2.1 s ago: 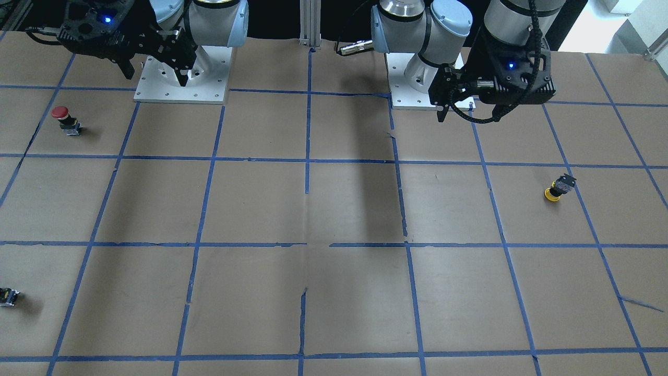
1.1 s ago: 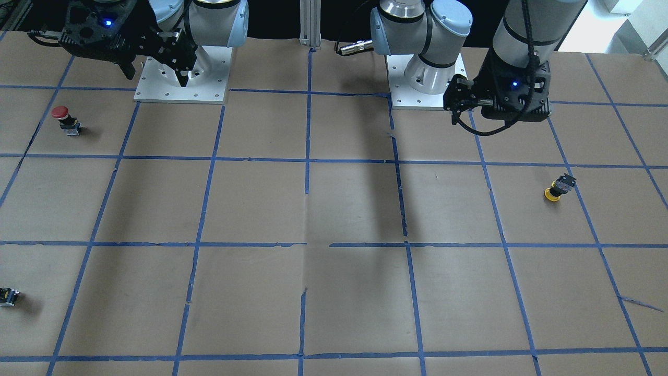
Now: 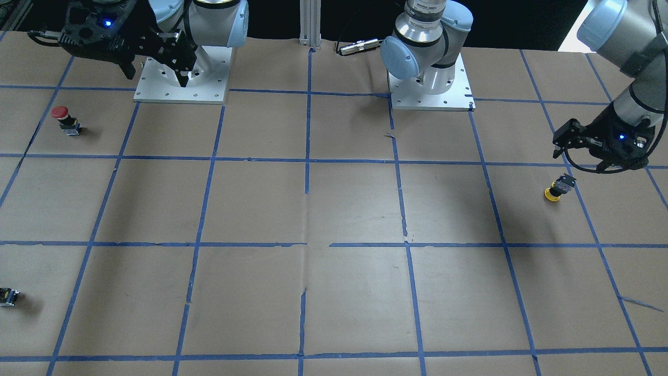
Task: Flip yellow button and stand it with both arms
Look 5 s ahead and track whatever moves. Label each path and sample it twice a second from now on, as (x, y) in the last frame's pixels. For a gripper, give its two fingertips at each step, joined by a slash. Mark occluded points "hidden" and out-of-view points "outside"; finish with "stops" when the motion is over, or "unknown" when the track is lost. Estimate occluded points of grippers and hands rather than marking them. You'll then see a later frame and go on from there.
yellow push button: (559, 188) (559, 188) (559, 188) (559, 188) (560, 189) (560, 189) (560, 190) (519, 176) (465, 157) (388, 126) (326, 94)
robot's left gripper: (593, 174)/(556, 160) (591, 184)/(557, 170) (584, 190)/(551, 175) (579, 191)/(547, 176) (576, 188)/(548, 175) (570, 187)/(551, 179) (570, 189)/(555, 183) (543, 176)/(529, 167) (474, 158)/(461, 146) (380, 124)/(368, 109) (320, 84)/(310, 65)
robot's right gripper: (184, 84)/(136, 77) (183, 84)/(135, 76) (183, 81)/(136, 75) (184, 81)/(136, 74) (185, 82)/(137, 75) (186, 83)/(139, 76) (189, 84)/(142, 77) (190, 84)/(143, 77) (209, 80)/(174, 70) (214, 81)/(199, 63) (222, 96)/(222, 67)

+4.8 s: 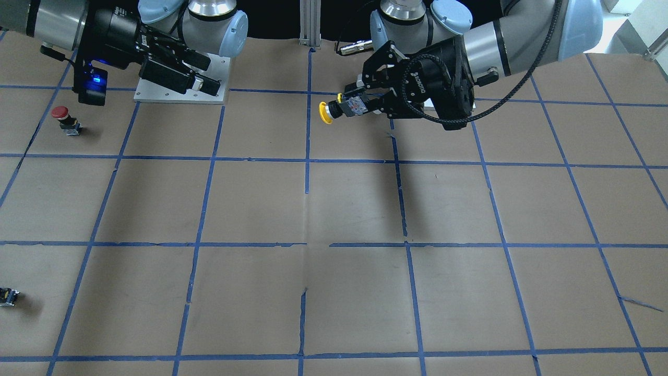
yellow push button: (343, 108) (302, 75) (272, 50) (268, 45) (263, 39) (262, 37) (262, 36) (262, 34) (261, 31) (261, 28) (260, 23)
robot's left gripper: (343, 100)/(332, 83) (302, 71)/(294, 51) (283, 55)/(276, 35) (277, 50)/(270, 29) (275, 45)/(269, 23) (275, 44)/(269, 22) (275, 43)/(269, 21) (275, 42)/(269, 19) (275, 40)/(269, 17) stops
robot's right gripper: (220, 90)/(215, 66) (223, 101)/(227, 66) (227, 87)/(234, 50) (232, 74)/(239, 37) (236, 59)/(242, 22) (238, 54)/(244, 17) (242, 42)/(247, 6) (246, 50)/(250, 13) (244, 47)/(249, 11) (244, 46)/(250, 10) (251, 39)/(255, 19)

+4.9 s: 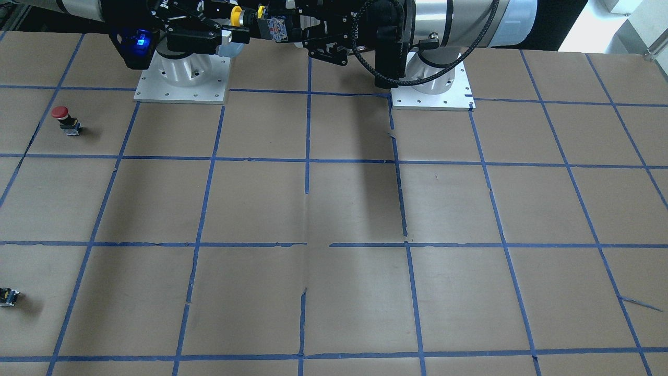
yellow push button: (260, 23) (260, 21) (260, 18) (241, 37) (215, 64) (181, 83) (140, 96) (97, 125) (54, 153) (30, 179) (27, 194)
robot's left gripper: (275, 36)/(269, 12) (276, 36)/(270, 12) (284, 45)/outside (299, 63)/(281, 17) (334, 110)/(304, 78) (389, 153)/(342, 137) (456, 156)/(406, 154) (445, 153)/(398, 156) (441, 146)/(392, 148) (440, 150)/(392, 152) (440, 155)/(391, 157)
robot's right gripper: (250, 41)/(254, 17) (252, 37)/(255, 21) (251, 35)/(254, 19) (241, 42)/(244, 26) (206, 76)/(207, 64) (173, 92)/(164, 86) (124, 100)/(106, 102) (82, 126)/(61, 135) (53, 145)/(36, 157) (37, 175)/(23, 189) (35, 185)/(25, 199)

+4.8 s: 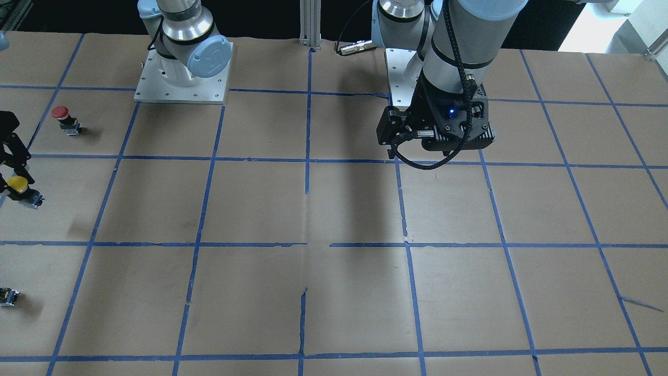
yellow push button: (25, 192) (29, 197) (33, 200) (37, 201) stops
robot's left gripper: (440, 152)/(392, 154) (441, 161)/(393, 164) (444, 161)/(396, 164) (445, 163)/(395, 164) (446, 163)/(397, 165) (445, 163)/(396, 164) (445, 163)/(396, 164) (445, 163)/(396, 165) (448, 160)/(398, 162) (451, 162)/(401, 164) (451, 164)/(401, 166)
robot's right gripper: (34, 182)/(22, 196) (38, 191)/(30, 204) (39, 190)/(30, 203) (44, 191)/(35, 204) (47, 185)/(33, 208) (42, 175)/(14, 205) (35, 133)/outside (65, 122)/(17, 129) (127, 111)/(80, 105) (193, 86)/(145, 81) (196, 89)/(147, 85)

